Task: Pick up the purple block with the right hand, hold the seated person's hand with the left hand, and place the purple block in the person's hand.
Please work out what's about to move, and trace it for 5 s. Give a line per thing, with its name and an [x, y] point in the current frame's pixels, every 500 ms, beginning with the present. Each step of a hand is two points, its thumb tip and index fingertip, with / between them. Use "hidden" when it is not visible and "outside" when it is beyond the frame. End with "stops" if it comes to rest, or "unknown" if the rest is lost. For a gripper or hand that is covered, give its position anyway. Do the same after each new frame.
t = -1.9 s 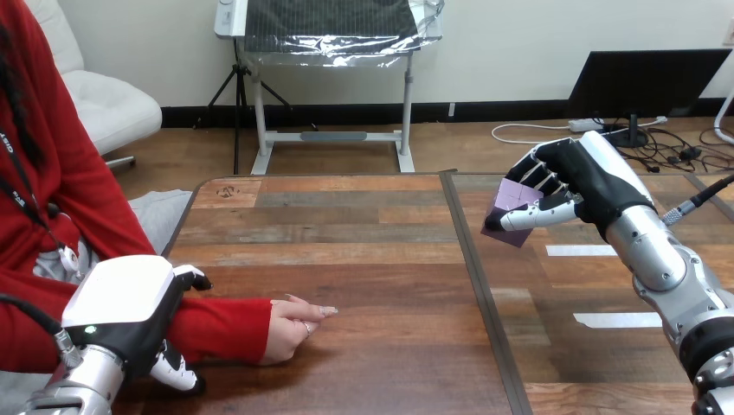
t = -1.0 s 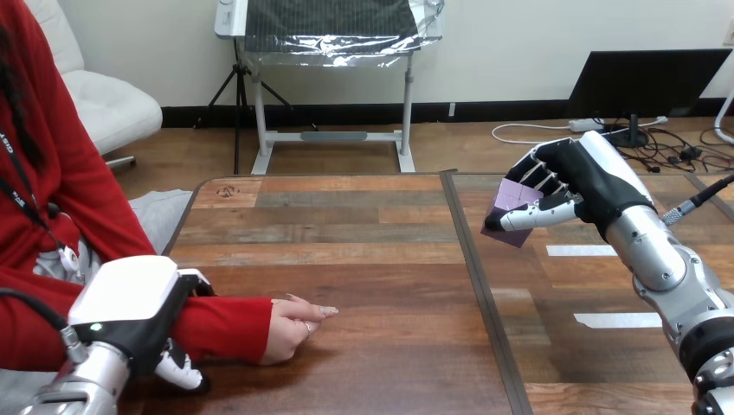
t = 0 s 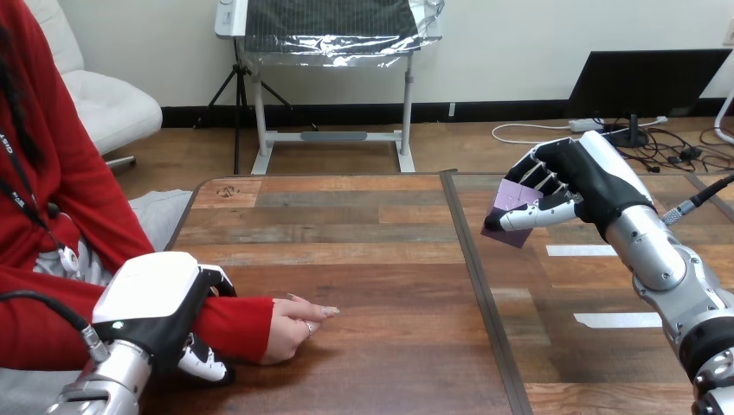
purple block: [512, 212] [512, 213] [512, 213] [506, 212] [492, 208] [478, 205] [461, 202] [442, 194] [430, 188] [409, 193] [386, 200]
left robot hand: [231, 376]/[235, 299] [236, 371]/[235, 300] [242, 366]/[235, 300] [245, 362]/[234, 299] [243, 357]/[230, 294] [242, 352]/[226, 289] [241, 340]/[223, 277] [242, 315]/[221, 252] [242, 294]/[218, 230] [250, 285]/[226, 221] [260, 280]/[236, 216]
right robot hand: [486, 224]/[506, 180] [486, 224]/[505, 180] [485, 224]/[505, 181] [480, 223]/[499, 180] [467, 220]/[485, 177] [454, 216]/[471, 174] [437, 214]/[453, 171] [418, 205]/[434, 162] [407, 200]/[421, 156] [387, 207]/[399, 161] [364, 217]/[374, 168]
human hand: [338, 311]/[317, 315] [337, 306]/[316, 312] [335, 302]/[316, 309] [333, 297]/[317, 306] [331, 290]/[322, 303] [329, 284]/[327, 300] [324, 267]/[337, 289] [322, 234]/[353, 272] [321, 208]/[360, 259] [327, 194]/[369, 264] [335, 182]/[379, 273]

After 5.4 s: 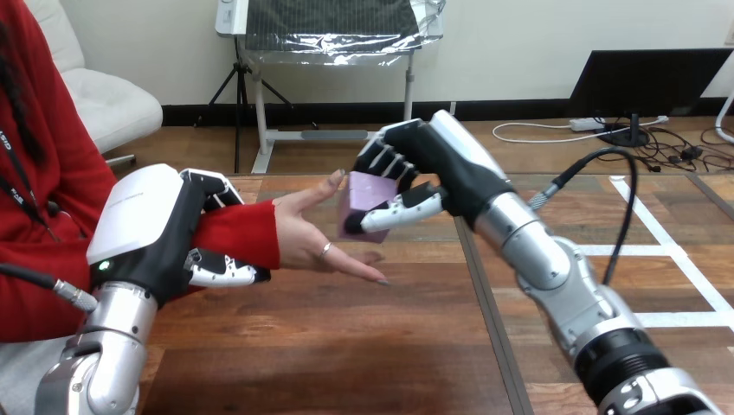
purple block: [367, 206] [357, 217] [352, 223] [351, 226] [352, 227] [352, 229] [353, 226] [353, 227] [349, 236] [346, 245] [344, 251]
left robot hand: [268, 275]/[244, 211] [272, 271]/[249, 208] [273, 271]/[251, 208] [273, 272]/[251, 209] [274, 272]/[252, 209] [275, 273]/[252, 210] [275, 271]/[253, 208] [275, 272]/[255, 210] [276, 282]/[256, 217] [276, 293]/[257, 225] [286, 301]/[262, 223]
right robot hand: [346, 225]/[354, 174] [334, 233]/[340, 182] [328, 238]/[332, 188] [327, 240]/[330, 190] [327, 240]/[330, 191] [328, 241]/[329, 192] [329, 236]/[333, 189] [337, 223]/[342, 187] [355, 203]/[356, 193] [373, 182]/[371, 198] [383, 178]/[378, 196]
human hand: [342, 173]/[387, 281] [350, 179]/[385, 287] [354, 187]/[384, 293] [355, 191]/[384, 296] [356, 192]/[384, 298] [356, 193]/[384, 299] [357, 189]/[388, 294] [356, 187]/[392, 291] [352, 198]/[393, 298] [348, 208]/[394, 304] [347, 214]/[398, 299]

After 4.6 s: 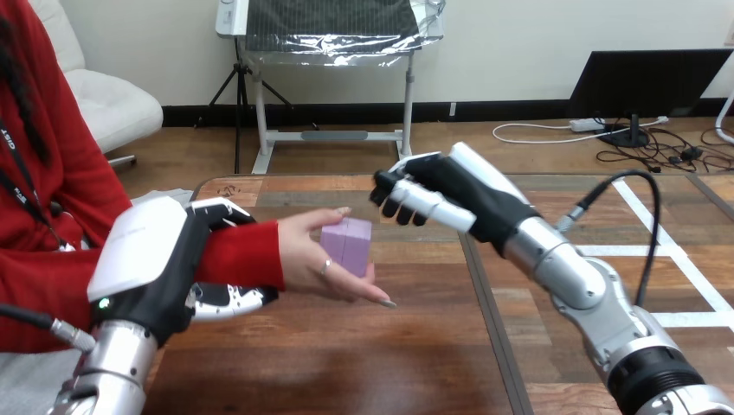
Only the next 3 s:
purple block: [345, 246] [344, 252] [318, 266] [277, 271] [250, 272] [241, 276] [235, 279]
left robot hand: [276, 295]/[257, 227] [288, 303]/[264, 222] [304, 304]/[261, 213] [316, 301]/[250, 197] [311, 299]/[237, 186] [284, 308]/[234, 207] [267, 313]/[232, 219]
right robot hand: [376, 178]/[374, 199] [384, 178]/[378, 195] [381, 177]/[372, 190] [383, 171]/[364, 182] [395, 176]/[361, 177] [424, 206]/[379, 194] [442, 225]/[390, 204]
human hand: [347, 210]/[395, 305] [346, 216]/[399, 298] [320, 239]/[357, 286] [276, 248]/[311, 273] [250, 250]/[286, 272] [240, 253]/[275, 274] [234, 256]/[268, 275]

